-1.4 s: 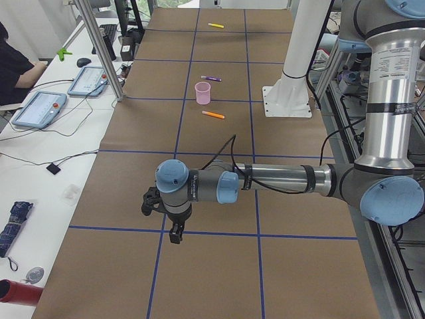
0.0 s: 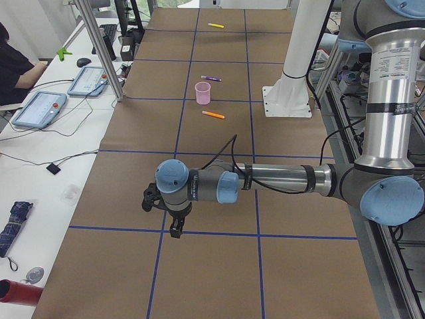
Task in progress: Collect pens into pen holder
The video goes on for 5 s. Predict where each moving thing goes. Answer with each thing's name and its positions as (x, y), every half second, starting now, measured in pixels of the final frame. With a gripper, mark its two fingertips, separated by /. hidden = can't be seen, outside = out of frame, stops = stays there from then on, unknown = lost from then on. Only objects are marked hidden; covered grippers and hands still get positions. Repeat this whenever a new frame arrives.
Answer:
robot's left gripper: (179, 232)/(186, 208) (162, 203)/(173, 182) (170, 181)/(179, 163) (175, 182)/(181, 165) (177, 185)/(183, 169) (180, 187)/(186, 172) (181, 192)/(187, 178) (182, 190)/(186, 181) stops

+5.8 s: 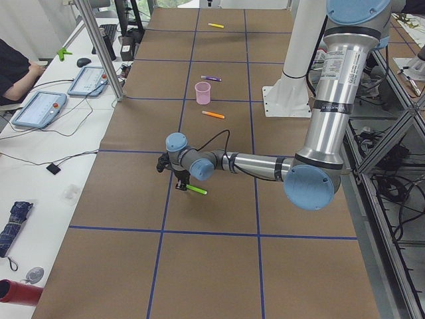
green pen: (193, 188) (193, 188) (193, 188) (193, 188) (193, 188) (194, 187) (197, 177) (193, 151) (184, 116) (181, 98) (182, 97)
robot's left gripper: (185, 190)/(188, 184) (185, 190)/(188, 184) (186, 189)/(188, 183) (186, 189)/(189, 183) (187, 191)/(190, 185) (188, 189)/(190, 185) (191, 182)/(192, 179) (188, 151)/(188, 148) (177, 116)/(177, 113) (177, 101)/(176, 99) (178, 99)/(178, 96)
robot's right gripper: (210, 9)/(211, 4) (210, 9)/(211, 4) (210, 9)/(211, 4) (209, 9)/(210, 4) (209, 9)/(210, 4) (209, 9)/(210, 4) (209, 9)/(210, 4) (211, 10)/(212, 5) (209, 17)/(210, 12) (209, 20)/(210, 15) (207, 22)/(209, 17)

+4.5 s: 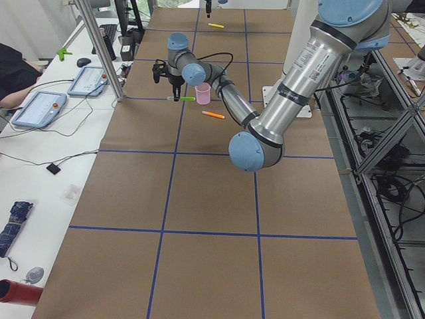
robot's right gripper: (209, 20)/(210, 15) (207, 22)/(209, 17) (207, 24)/(209, 18) (209, 27)/(211, 21) (211, 28)/(213, 22) stops

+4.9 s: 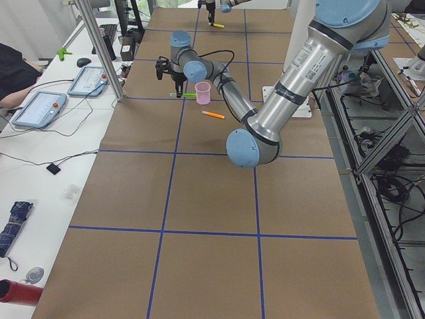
green pen: (184, 95) (184, 95) (184, 95) (185, 88) (187, 76) (189, 78) (192, 80) (194, 82) hidden hidden hidden
yellow pen: (216, 25) (216, 25) (216, 24) (212, 22) (203, 19) (201, 16) (199, 12) stops
robot's left gripper: (179, 98)/(179, 95) (179, 98)/(179, 95) (179, 98)/(179, 95) (179, 97)/(179, 95) (181, 79)/(181, 77) (183, 72)/(183, 70) (185, 80)/(185, 77) (190, 84)/(190, 82) (191, 85)/(191, 78) (193, 90)/(196, 77) (197, 101)/(201, 90)
robot's right gripper: (212, 28)/(213, 25) (213, 28)/(213, 25) (213, 27)/(213, 26) (209, 26)/(209, 25) (199, 21)/(199, 20) (194, 16)/(195, 15) (192, 12)/(193, 11) stops

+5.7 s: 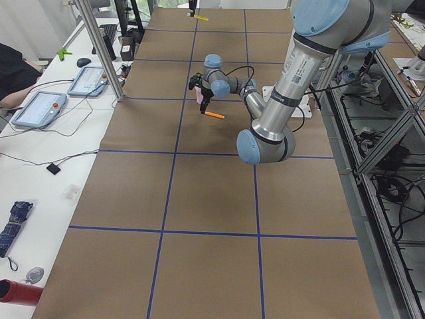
yellow pen: (198, 17) (198, 21) (199, 25) (198, 25) (198, 25) (198, 25) hidden hidden hidden hidden hidden
orange pen: (213, 114) (213, 114) (213, 114) (209, 111) (206, 108) (201, 105) (193, 99) (184, 94) (179, 91) stops
robot's left gripper: (203, 114)/(208, 103) (205, 117)/(209, 107) (208, 118)/(212, 109) (211, 116)/(213, 113) (211, 115)/(212, 113) (198, 107)/(198, 105) (183, 97)/(184, 95) (177, 92)/(178, 90) (177, 94)/(178, 91) stops
robot's right gripper: (192, 19)/(193, 18) (193, 24)/(193, 24) (193, 27)/(194, 27) (193, 28)/(194, 27) (193, 28)/(194, 27) (192, 29)/(192, 29) (189, 44)/(190, 43) (188, 60)/(188, 59) (185, 70)/(185, 69) (191, 77)/(191, 75) (193, 79)/(193, 76)

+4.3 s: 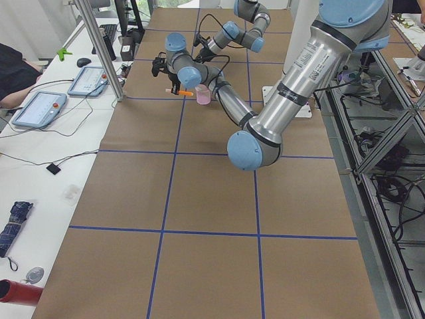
orange pen: (179, 92) (179, 93) (179, 93) (176, 82) (176, 74) (183, 74) (191, 74) (195, 75) (196, 77) (197, 80) (199, 83)
robot's left gripper: (177, 95)/(178, 92) (177, 96)/(178, 93) (177, 96)/(177, 93) (174, 89)/(175, 86) (172, 75)/(173, 73) (185, 75)/(185, 72) (191, 74)/(191, 72) (192, 76)/(192, 74) (193, 78)/(193, 76) (194, 82)/(194, 80) (197, 83)/(197, 79)
robot's right gripper: (189, 75)/(189, 73) (193, 78)/(193, 77) (193, 79)/(193, 72) (191, 71)/(191, 64) (191, 60)/(193, 53) (194, 63)/(196, 55) stops

